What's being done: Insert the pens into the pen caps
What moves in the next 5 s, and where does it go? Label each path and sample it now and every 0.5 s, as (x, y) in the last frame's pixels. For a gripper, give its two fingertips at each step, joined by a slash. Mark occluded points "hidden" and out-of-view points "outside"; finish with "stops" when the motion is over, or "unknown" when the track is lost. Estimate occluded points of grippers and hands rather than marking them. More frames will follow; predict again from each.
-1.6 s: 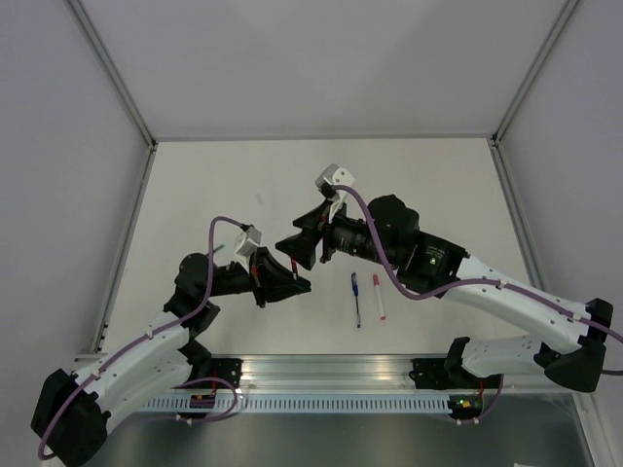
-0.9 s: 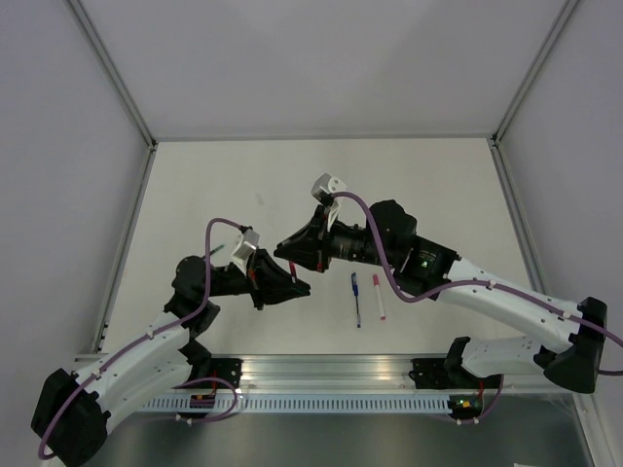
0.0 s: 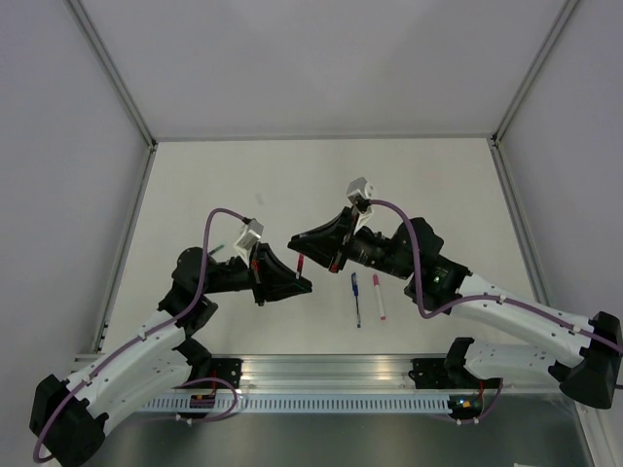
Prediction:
red pen: (300, 265) (302, 263) (304, 262) (306, 261) (313, 244) (334, 274) (339, 301) stops
robot's left gripper: (311, 283)/(311, 283) (312, 283)/(312, 283) (313, 281)/(313, 281) (314, 280)/(314, 280) (315, 259)/(320, 275) (300, 258)/(318, 268) (248, 246)/(276, 246) (240, 246)/(269, 244) (238, 245)/(268, 243) (253, 247)/(283, 245) (223, 224)/(251, 215)
robot's right gripper: (291, 242)/(291, 242) (294, 242)/(294, 242) (294, 240)/(294, 240) (299, 237)/(299, 237) (304, 212)/(304, 212) (326, 240)/(326, 240) (333, 279)/(333, 279) (335, 279)/(336, 279) (332, 271)/(345, 270) (338, 237)/(353, 235) (339, 271)/(352, 266)

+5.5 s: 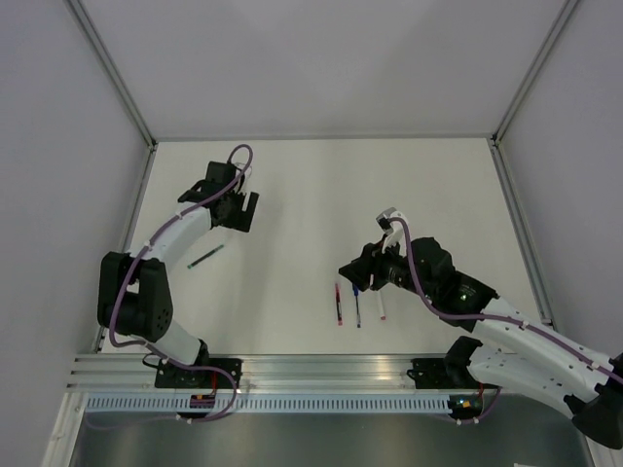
clear pen cap: (259, 198) (259, 198) (259, 198) (259, 198) (257, 200) (248, 213) (223, 224) (226, 210) hidden hidden hidden
robot's left gripper: (219, 218)/(246, 225) (245, 194)/(267, 190) (250, 201)/(269, 196) (251, 197)/(263, 194) (259, 198)/(259, 198) (248, 210)/(248, 210) (223, 224)/(223, 224) (224, 210)/(226, 209) (194, 247)/(214, 233) (198, 251)/(220, 253) (215, 247)/(233, 253)

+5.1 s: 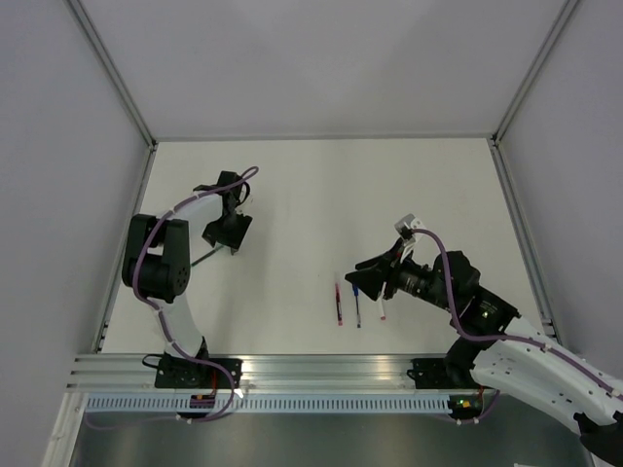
green pen: (205, 256) (206, 257) (214, 263) (239, 267) (304, 247) (305, 252) (304, 252) (314, 255) (330, 255) (340, 258) (341, 260)
robot's left gripper: (216, 246)/(233, 252) (211, 250)/(227, 255) (219, 257)/(220, 257) (239, 260)/(239, 260) (305, 231)/(305, 231) (304, 238)/(304, 238) (303, 237)/(303, 237) (295, 236)/(305, 239) (248, 254)/(269, 235) (172, 305)/(183, 276) (156, 332)/(160, 303)
robot's right gripper: (346, 275)/(355, 266) (348, 276)/(357, 266) (349, 275)/(359, 266) (344, 275)/(355, 265) (314, 279)/(326, 263) (301, 261)/(313, 245) (295, 261)/(303, 250) (299, 258)/(299, 258) (331, 255)/(331, 255) (333, 261)/(333, 261) (335, 261)/(335, 261)

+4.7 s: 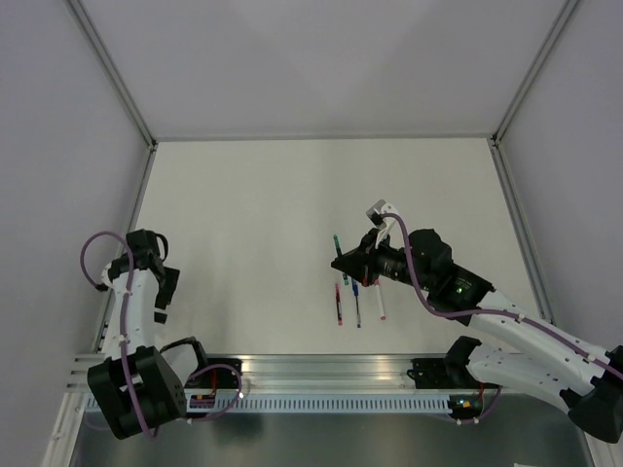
robot's left gripper: (163, 320)/(171, 291) (156, 338)/(158, 311) (144, 332)/(144, 332) (148, 344)/(148, 344) (148, 346)/(148, 346) (148, 337)/(148, 337) (150, 340)/(150, 340) (149, 335)/(149, 335) (148, 331)/(148, 331) (153, 330)/(153, 330) (148, 333)/(148, 333)

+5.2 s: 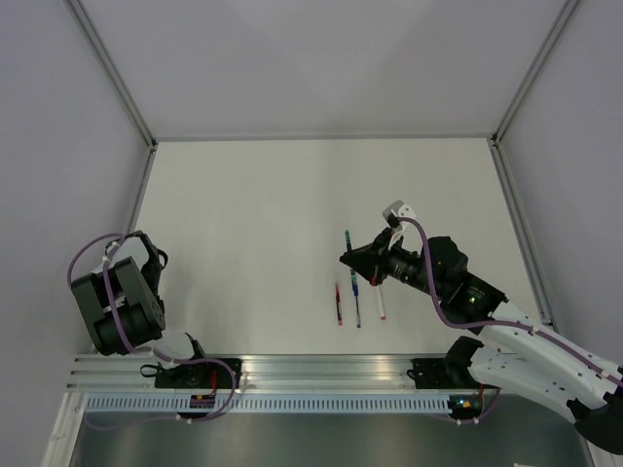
robot's left gripper: (154, 339)/(154, 339) (155, 342)/(155, 342) (156, 339)/(156, 339) (158, 335)/(158, 335) (161, 326)/(161, 326) (164, 295)/(164, 295) (171, 322)/(168, 301) (176, 330)/(166, 305) (171, 333)/(156, 309) (175, 340)/(158, 321) (170, 342)/(162, 333)

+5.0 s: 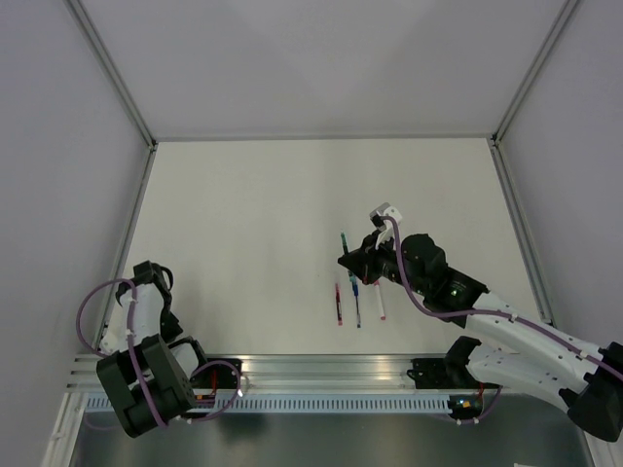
green pen: (348, 258) (348, 258) (348, 257) (341, 260) (324, 277) (320, 276) (327, 267) (329, 260) (322, 260) (315, 259) (315, 256)
clear pen cap: hidden hidden hidden hidden (273, 231) (304, 219) (307, 221) (309, 222) stops
robot's left gripper: (170, 342)/(162, 333) (166, 339)/(165, 337) (177, 317)/(176, 315) (218, 269)/(219, 267) (276, 220)/(278, 219) (306, 210)/(307, 210) (308, 222)/(308, 223) (306, 207)/(307, 208) (307, 206)/(308, 207) (309, 209)/(309, 210) (309, 212)/(309, 213)
robot's right gripper: (342, 257)/(342, 257) (342, 257)/(342, 257) (342, 256)/(342, 256) (335, 260)/(335, 260) (317, 283)/(317, 283) (314, 278)/(314, 278) (320, 269)/(320, 269) (322, 260)/(322, 260) (307, 264)/(307, 264) (307, 261)/(307, 261) (308, 258)/(308, 258)

